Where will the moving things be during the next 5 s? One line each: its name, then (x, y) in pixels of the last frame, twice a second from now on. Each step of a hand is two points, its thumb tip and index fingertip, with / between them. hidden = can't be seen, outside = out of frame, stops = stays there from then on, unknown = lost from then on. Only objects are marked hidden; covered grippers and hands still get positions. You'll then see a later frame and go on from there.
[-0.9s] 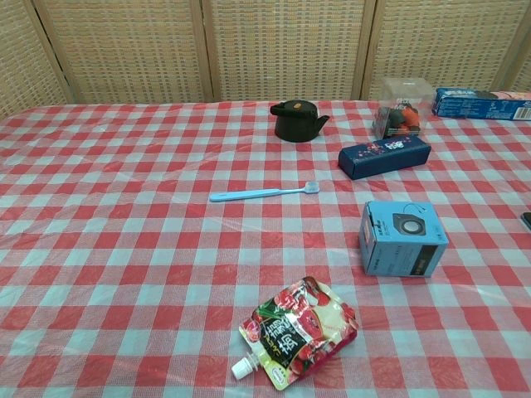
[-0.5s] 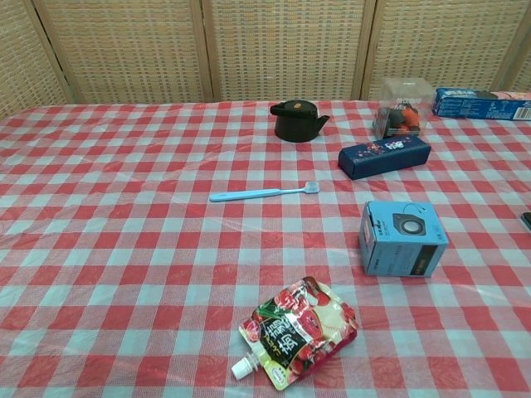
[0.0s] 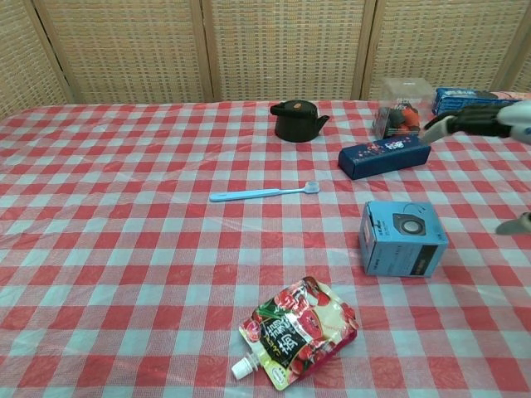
light blue speaker box: (402, 238) (402, 238) (398, 234) (392, 228) (405, 246) (425, 255) (425, 249) (424, 248) (424, 248) (420, 245) (415, 228)
robot hand: (498, 230)/(421, 141) (449, 247)/(384, 172) (413, 251)/(361, 191) (403, 235)/(358, 190) (415, 239)/(365, 207) (433, 244)/(375, 205) (448, 203)/(382, 135) (454, 242)/(381, 161) (451, 275)/(382, 196) (439, 265)/(398, 209) (434, 235)/(407, 195)

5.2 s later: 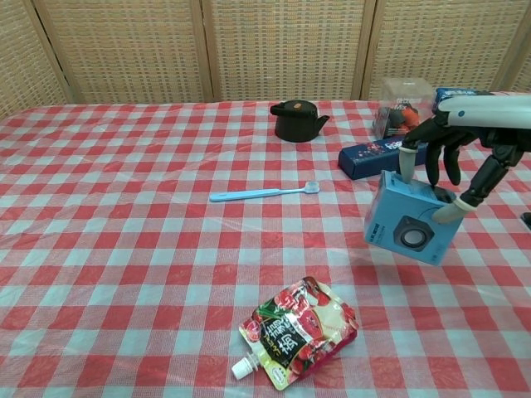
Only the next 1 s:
light blue speaker box: (413, 217) (425, 261) (420, 252)
robot hand: (434, 218)/(407, 181) (442, 245)/(412, 223) (438, 239)/(395, 211)

